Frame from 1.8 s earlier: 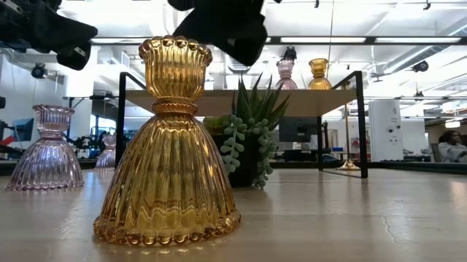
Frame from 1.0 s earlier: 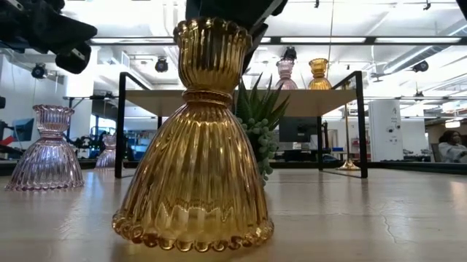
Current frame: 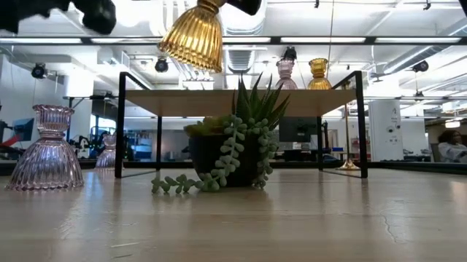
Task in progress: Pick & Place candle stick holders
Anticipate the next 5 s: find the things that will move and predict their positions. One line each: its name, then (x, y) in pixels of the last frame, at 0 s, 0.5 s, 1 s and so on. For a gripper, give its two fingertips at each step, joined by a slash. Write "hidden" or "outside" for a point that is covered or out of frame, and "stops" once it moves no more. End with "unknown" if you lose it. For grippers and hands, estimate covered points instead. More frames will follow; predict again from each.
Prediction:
amber ribbed glass candlestick holder: (198, 25) (201, 13) (205, 13) (209, 19) (208, 21) (196, 9) (194, 8) (191, 6) (190, 6) (192, 9) (190, 12)
robot's left gripper: outside outside outside outside (218, 6)/outside (214, 3)/outside (217, 4)/outside (219, 0)/outside (222, 1)/outside outside (219, 2)/outside

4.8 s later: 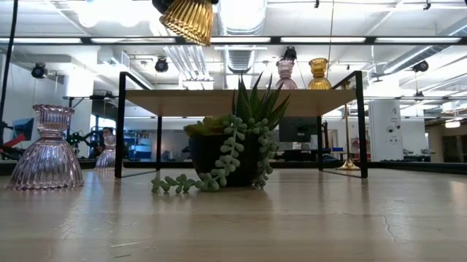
amber ribbed glass candlestick holder: (193, 9) (185, 16) (178, 22) (173, 35) (170, 53) (171, 73) (169, 79) (167, 79) stops
robot's left gripper: outside (215, 4)/outside (193, 11)/(196, 7) (176, 25)/(180, 20) (173, 48)/(179, 44) (176, 68)/(183, 65) (172, 76)/(178, 73) stops
robot's right gripper: outside outside outside (341, 6)/(340, 8) (344, 22)/(344, 26) (357, 41)/(357, 45) stops

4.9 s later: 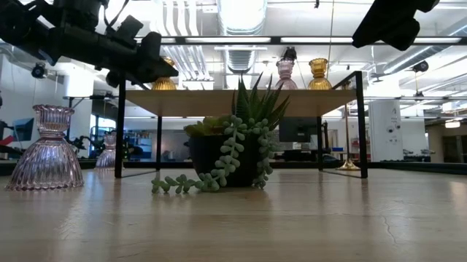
robot's left gripper: (169, 77)/(178, 73) (167, 78)/(180, 72) (167, 60)/(181, 49) (160, 16)/(173, 6) (147, 25)/(158, 20) (130, 59)/(144, 59) (122, 62)/(137, 66) (110, 71)/(126, 78) (100, 98)/(111, 101) (103, 119)/(113, 121) (99, 117)/(109, 119)
robot's right gripper: (356, 42)/(355, 45) (355, 41)/(355, 45) (355, 41)/(355, 44) (356, 41)/(355, 44) (356, 41)/(355, 44) (352, 41)/(352, 44) (344, 43)/(344, 46) (341, 44)/(341, 47) (338, 41)/(338, 44) stops

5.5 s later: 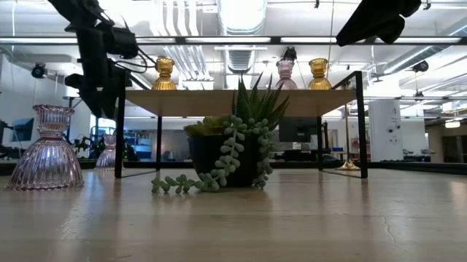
pink ribbed glass candlestick holder: (109, 153) (109, 153) (109, 153) (109, 153) (109, 153) (109, 153) (109, 153) (116, 128) (123, 104) (135, 81) (165, 63)
robot's left gripper: (94, 115)/(105, 116) (96, 122)/(107, 124) (91, 131)/(104, 132) (88, 144)/(103, 145) (98, 143)/(115, 144) (101, 141)/(121, 142) (104, 146)/(123, 148) (113, 148)/(123, 149) (116, 131)/(124, 132) (134, 65)/(141, 64) (179, 32)/(182, 27)
robot's right gripper: (339, 42)/(339, 44) (339, 44)/(339, 46) (342, 52)/(342, 54) (343, 55)/(342, 57) (343, 55)/(342, 57) (343, 55)/(342, 57) (343, 55)/(342, 56) (342, 54)/(342, 56) (342, 54)/(342, 55) (340, 51)/(340, 53) (339, 49)/(338, 51)

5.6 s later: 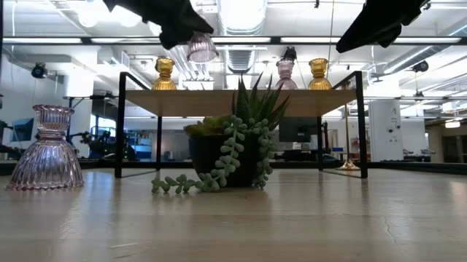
pink ribbed glass candlestick holder: (201, 41) (204, 66) (203, 71) (202, 72) (202, 59) (199, 71) (196, 77) stops
robot's left gripper: (207, 40)/(210, 34) (212, 67)/(215, 63) (210, 77)/(213, 74) (212, 66)/(216, 64) (203, 50)/(211, 48) (201, 64)/(211, 64) (198, 73)/(207, 73) (197, 78)/(207, 77) (195, 78)/(208, 77) (195, 77)/(208, 76) (194, 71)/(207, 69)

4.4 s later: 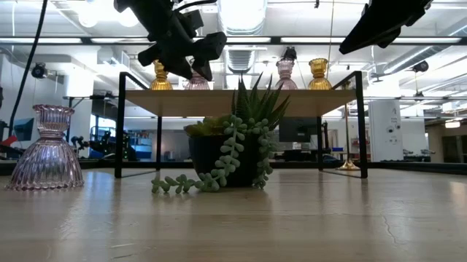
robot's left gripper: (195, 78)/(208, 77) (194, 72)/(207, 70) (195, 67)/(208, 66) (194, 69)/(207, 68) (192, 69)/(210, 68) (197, 58)/(215, 56) (209, 28)/(225, 25) (242, 28)/(247, 25) (230, 59)/(230, 59) (223, 65)/(223, 64) (214, 68)/(214, 68)

